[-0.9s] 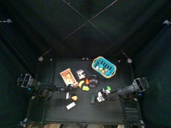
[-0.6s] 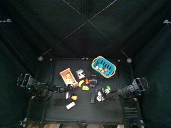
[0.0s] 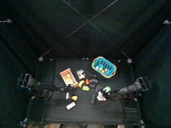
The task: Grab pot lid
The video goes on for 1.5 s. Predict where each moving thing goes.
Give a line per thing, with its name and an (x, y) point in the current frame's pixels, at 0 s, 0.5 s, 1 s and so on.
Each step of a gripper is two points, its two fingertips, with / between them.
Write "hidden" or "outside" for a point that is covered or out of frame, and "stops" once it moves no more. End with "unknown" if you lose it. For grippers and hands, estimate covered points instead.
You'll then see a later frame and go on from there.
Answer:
right gripper: (98, 93)/(103, 89) (96, 95)/(103, 89) (94, 90)/(100, 83) (92, 86)/(98, 80)

